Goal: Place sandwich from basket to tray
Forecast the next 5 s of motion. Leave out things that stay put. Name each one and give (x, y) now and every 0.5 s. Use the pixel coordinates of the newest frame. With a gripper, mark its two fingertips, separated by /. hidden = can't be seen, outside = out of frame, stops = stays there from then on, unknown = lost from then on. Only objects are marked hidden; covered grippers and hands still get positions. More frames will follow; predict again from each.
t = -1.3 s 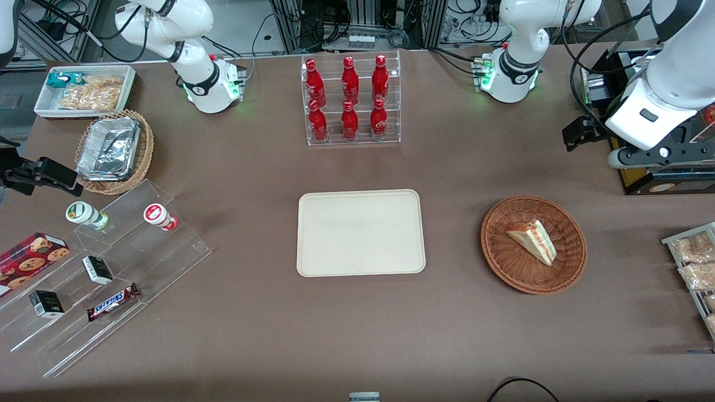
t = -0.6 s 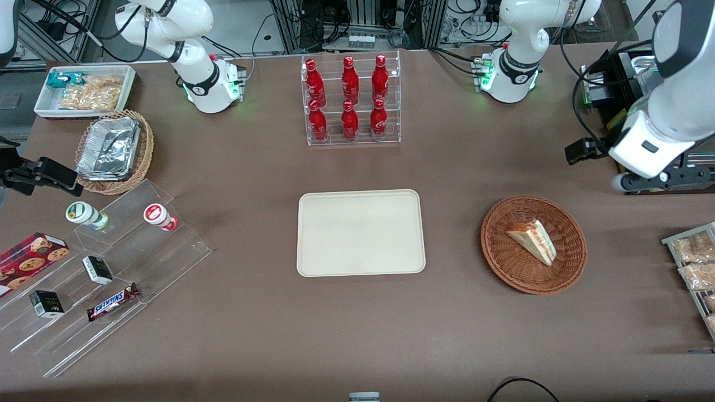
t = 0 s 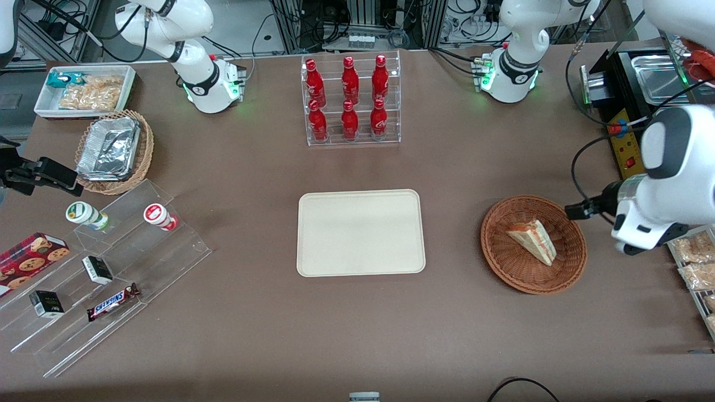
triangular sandwich: (534, 240) (534, 240) (534, 240) (533, 241) (515, 240) hidden (363, 226) hidden hidden hidden (360, 224)
gripper: (569, 209)/(603, 194) (544, 231)/(568, 211) (531, 244)/(548, 220) (525, 244)/(537, 227) (521, 235)/(526, 230) (436, 220)/(441, 218) (377, 212)/(383, 211) (358, 214)/(371, 213) (353, 231)/(384, 226) (429, 235)/(466, 225) (543, 200)/(586, 196)

